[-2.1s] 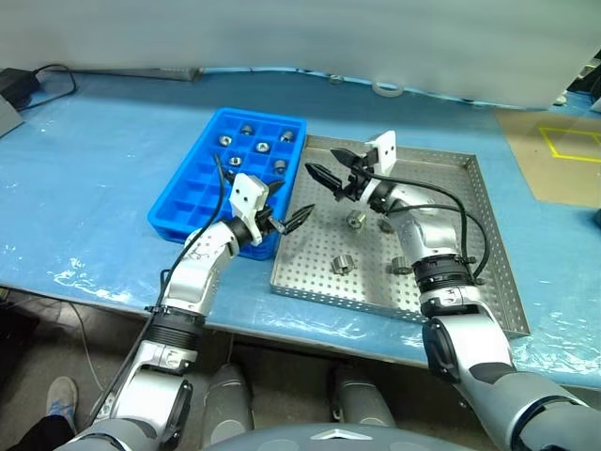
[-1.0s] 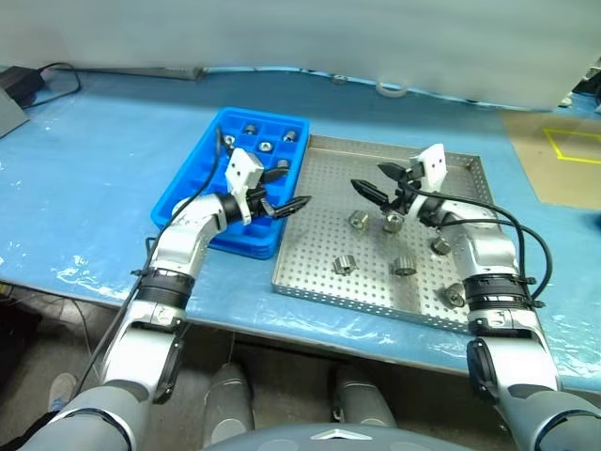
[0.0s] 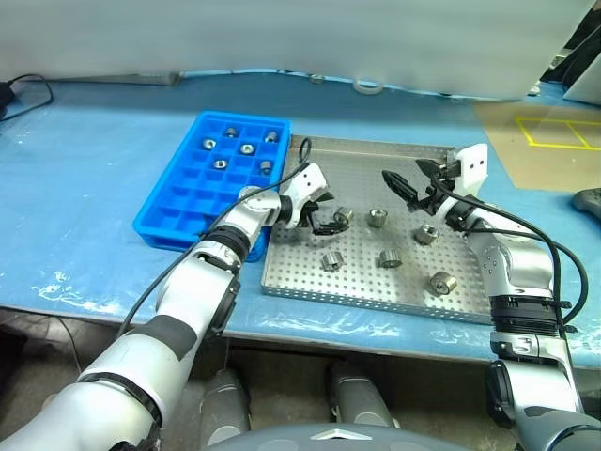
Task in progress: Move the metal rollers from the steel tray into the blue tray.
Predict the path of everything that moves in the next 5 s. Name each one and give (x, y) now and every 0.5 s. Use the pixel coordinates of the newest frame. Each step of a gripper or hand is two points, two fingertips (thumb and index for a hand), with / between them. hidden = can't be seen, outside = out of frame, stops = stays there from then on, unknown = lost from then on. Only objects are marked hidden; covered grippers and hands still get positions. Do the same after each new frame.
metal roller: (343, 216) (331, 213) (314, 186) (245, 165) (173, 156) (186, 139) (201, 169) hidden hidden (188, 175) (188, 175)
metal roller: (332, 261) (322, 260) (315, 259) (328, 261) (347, 264) (347, 263) (347, 263) (348, 263) (340, 261) (337, 258) (333, 227)
metal roller: (377, 218) (363, 214) (355, 212) (372, 216) (396, 222) (396, 222) (396, 222) (398, 222) (388, 219) (381, 216) (381, 216)
metal roller: (390, 258) (378, 254) (371, 251) (386, 257) (407, 266) (407, 266) (407, 265) (408, 266) (400, 261) (393, 257) (393, 257)
metal roller: (426, 234) (412, 228) (403, 223) hidden hidden hidden hidden (447, 244) (439, 238) (431, 233) (431, 233)
metal roller: (442, 283) (430, 275) (422, 270) hidden hidden hidden hidden (461, 295) (454, 289) (447, 283) (447, 282)
blue compartment tray: (217, 184) (200, 188) (188, 190) (209, 184) (238, 177) (239, 177) (239, 177) (241, 177) (230, 179) (220, 180) (220, 180)
left gripper: (334, 196)/(348, 226) (336, 199)/(347, 218) (318, 174)/(326, 184) (242, 154)/(251, 159) (166, 146)/(178, 148) (176, 125)/(189, 127) (189, 145)/(206, 148) (236, 121)/(254, 133) (301, 179)/(310, 199) (342, 238)/(341, 259) (329, 223)/(332, 233)
right gripper: (382, 171)/(415, 160) (388, 172)/(422, 162) (381, 167)/(415, 157) (354, 163)/(384, 151) (329, 163)/(356, 149) (331, 165)/(358, 152) (333, 164)/(361, 150) (359, 152)/(387, 143) (386, 156)/(417, 147) (398, 167)/(431, 158) (386, 171)/(419, 161)

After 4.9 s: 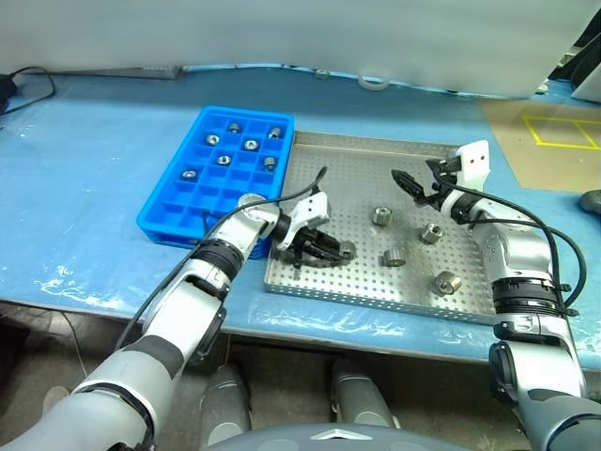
metal roller: (189, 175) (185, 176) (207, 169) (205, 169) (204, 170) (204, 170) hidden (163, 184) (125, 201) (105, 214) (102, 215)
metal roller: (346, 251) (282, 132) (177, 158) (165, 180) (175, 191) (181, 212) hidden (148, 228) (113, 251) (95, 266) (93, 268)
metal roller: (381, 216) (379, 215) (397, 221) (395, 221) (394, 220) (394, 220) (400, 222) (367, 211) (329, 204) (317, 203) (303, 182)
metal roller: (393, 257) (392, 256) (408, 264) (407, 263) (407, 263) (406, 262) (411, 265) (382, 252) (349, 240) (336, 236) (334, 233)
metal roller: (431, 233) (429, 232) hidden hidden hidden hidden (453, 244) (417, 226) (377, 209) (362, 203) (359, 200)
metal roller: (447, 283) (445, 281) hidden hidden hidden hidden (467, 296) (435, 273) (399, 252) (386, 244) (383, 240)
blue compartment tray: (221, 180) (218, 180) (240, 177) (239, 177) (238, 177) (238, 177) (242, 177) (204, 183) (157, 200) (140, 210) (137, 212)
left gripper: (342, 246)/(343, 257) (279, 130)/(289, 137) (169, 164)/(185, 164) (158, 186)/(173, 187) (167, 195)/(181, 195) (169, 209)/(194, 204) (282, 148)/(304, 166) (340, 154)/(359, 176) (336, 176)/(352, 193) (322, 193)/(332, 204) (306, 175)/(315, 182)
right gripper: (392, 171)/(425, 161) (364, 171)/(395, 161) (337, 171)/(363, 160) (335, 174)/(362, 161) (336, 174)/(362, 161) (344, 163)/(370, 155) (379, 158)/(409, 150) (447, 167)/(486, 166) (469, 178)/(512, 180) (460, 178)/(501, 180) (445, 172)/(484, 172)

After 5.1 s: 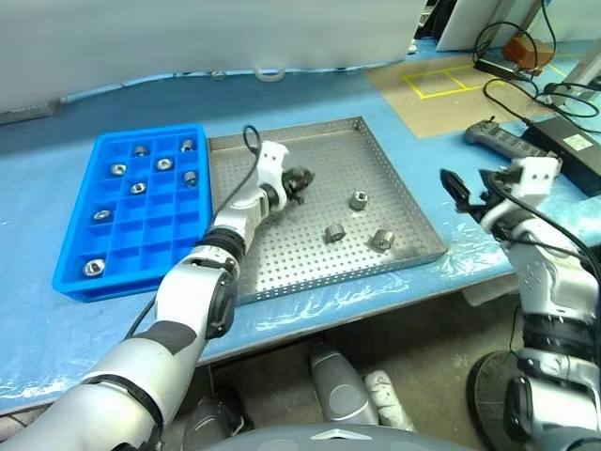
metal roller: (102, 215) (155, 184) hidden (223, 163) (220, 163) (220, 163) hidden (194, 170) (191, 170) (217, 163) (218, 161)
metal roller: (94, 268) (143, 231) hidden hidden hidden hidden hidden hidden hidden (196, 202) (196, 201)
metal roller: (300, 177) (217, 148) (209, 161) (218, 170) (230, 184) (234, 189) hidden hidden hidden (228, 190) (229, 188)
metal roller: (334, 232) (375, 241) (408, 254) (423, 261) (422, 260) (421, 258) (412, 256) (399, 254) (379, 222) (287, 172) (274, 152)
metal roller: (359, 200) (405, 213) hidden hidden hidden hidden (449, 234) (436, 228) hidden (460, 238) (459, 241)
metal roller: (383, 240) (427, 257) hidden hidden hidden hidden (466, 282) (453, 273) (449, 272) hidden (475, 292)
blue compartment tray: (137, 211) (187, 185) (233, 175) (256, 171) (253, 170) (251, 171) (241, 172) (226, 175) (224, 175) (251, 170) (251, 170)
left gripper: (302, 170)/(312, 177) (214, 144)/(226, 147) (207, 155)/(223, 158) (211, 163)/(231, 166) (216, 166)/(239, 173) (236, 149)/(260, 163) (263, 140)/(282, 158) (276, 150)/(295, 168) (255, 137)/(276, 153) (149, 137)/(185, 141) (135, 145)/(172, 148)
right gripper: (441, 170)/(480, 170) (357, 147)/(386, 142) (343, 153)/(370, 146) (340, 157)/(367, 151) (341, 159)/(369, 153) (357, 172)/(384, 163) (372, 209)/(394, 191) (379, 251)/(396, 226) (366, 210)/(373, 203) (274, 157)/(282, 149) (262, 135)/(270, 130)

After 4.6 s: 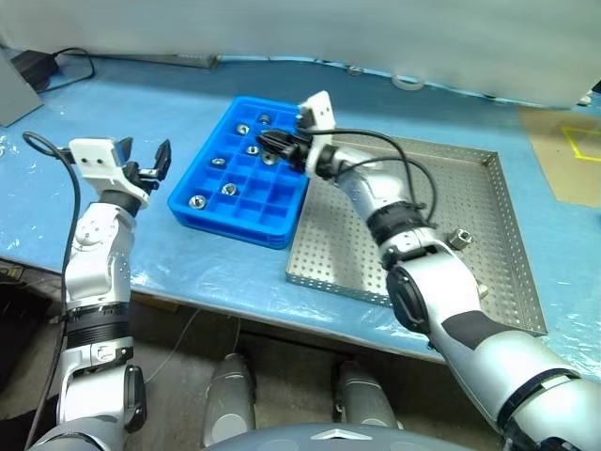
metal roller: (218, 163) (218, 161) (217, 160) (216, 160) (212, 161) (203, 164) (194, 168) (192, 168) (208, 162) (216, 158) (210, 161)
metal roller: (197, 202) (196, 200) (194, 199) (193, 198) (193, 198) hidden (174, 209) (172, 209) (187, 202) (193, 197) (188, 201)
metal roller: (229, 189) (229, 188) (227, 187) (226, 187) (223, 188) (218, 190) hidden (205, 194) (220, 189) (227, 185) hidden
metal roller: (269, 156) (275, 151) (274, 143) (262, 154) (248, 186) (241, 195) hidden hidden (245, 195) (250, 192) hidden
metal roller: (459, 239) (459, 241) (457, 242) (454, 241) (454, 240) hidden (428, 229) (367, 202) (271, 156) (292, 163) (284, 171)
metal roller: (476, 289) (474, 292) (471, 293) (468, 291) (467, 290) hidden (445, 275) (438, 271) hidden hidden hidden
blue compartment tray: (252, 170) (251, 169) (250, 169) (249, 168) (245, 169) (236, 172) (225, 175) (224, 174) (242, 170) (250, 167) (243, 170)
left gripper: (131, 137)/(168, 140) (136, 147)/(173, 150) (141, 153)/(177, 157) (144, 154)/(180, 159) (170, 151)/(204, 159) (237, 150)/(264, 164) (274, 160)/(296, 176) (230, 153)/(256, 166) (153, 141)/(189, 145) (146, 151)/(183, 155) (228, 152)/(256, 164)
right gripper: (256, 139)/(264, 133) (263, 134)/(272, 129) (263, 126)/(273, 122) (253, 115)/(268, 110) (281, 111)/(303, 104) (371, 136)/(395, 128) (422, 195)/(441, 185) (354, 205)/(364, 195) (255, 160)/(266, 149) (283, 162)/(290, 149) (344, 182)/(363, 167)

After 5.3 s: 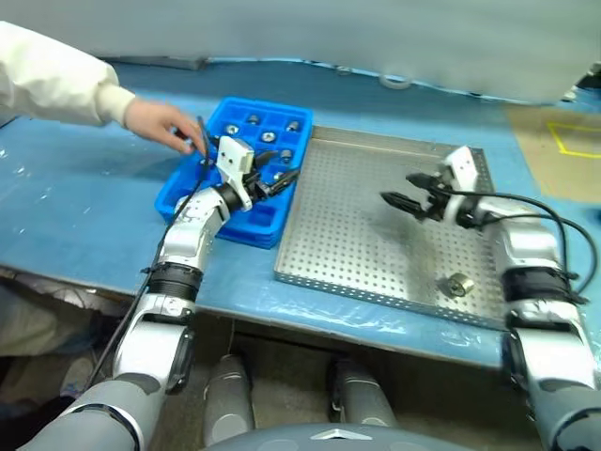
metal roller: (207, 163) hidden (174, 175) hidden (196, 168) hidden (207, 180) (203, 188) hidden hidden (193, 186)
metal roller: (184, 203) (166, 212) (154, 218) hidden (176, 209) hidden (183, 226) (182, 230) (177, 230) hidden (173, 233)
metal roller: hidden hidden hidden hidden hidden hidden (221, 209) (218, 215) (209, 215) stops
metal roller: hidden hidden (277, 127) (330, 202) (333, 220) (328, 218) (343, 218) (342, 220) (340, 219) (320, 204) (271, 151)
metal roller: (280, 177) hidden (252, 179) (283, 176) (271, 179) (267, 179) (282, 195) hidden (276, 198) stops
metal roller: (460, 285) (437, 264) (422, 246) (440, 241) (407, 214) (346, 167) (254, 148) (250, 179) (249, 195) stops
blue compartment tray: (239, 171) (218, 176) (205, 179) (241, 172) (228, 174) (222, 177) (235, 187) (235, 194) (229, 195) stops
left gripper: (277, 152)/(300, 170) (271, 146)/(294, 161) (241, 135)/(267, 147) (245, 140)/(271, 154) (253, 145)/(277, 158) (220, 144)/(249, 156) (149, 121)/(185, 123) (142, 131)/(179, 132) (188, 129)/(221, 139) (201, 134)/(232, 144) (170, 128)/(204, 134)
right gripper: (381, 195)/(407, 178) (376, 192)/(393, 179) (341, 171)/(347, 164) (378, 201)/(397, 182) (397, 213)/(418, 193) (339, 173)/(351, 163) (250, 161)/(264, 149) (247, 188)/(261, 176) (295, 175)/(307, 158) (304, 205)/(311, 190) (263, 141)/(270, 132)
human hand: (189, 150)/(206, 154) (237, 153)/(248, 148) (278, 129)/(284, 123) (330, 196)/(341, 194) (268, 140)/(276, 131) (174, 216)/(188, 194) (161, 248)/(184, 228) (141, 241)/(157, 224) outside outside outside

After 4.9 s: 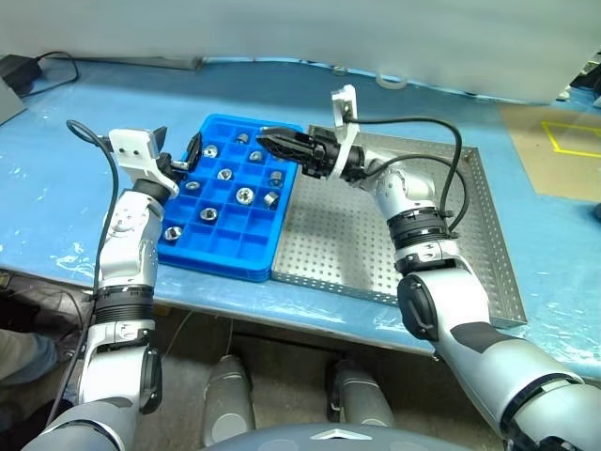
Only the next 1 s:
metal roller: (272, 141) (266, 190) (260, 238)
left gripper: (165, 127)/(200, 132) (189, 135)/(219, 143) (212, 142)/(238, 155)
right gripper: (256, 139)/(262, 130) (289, 148)/(302, 140) (321, 158)/(341, 150)

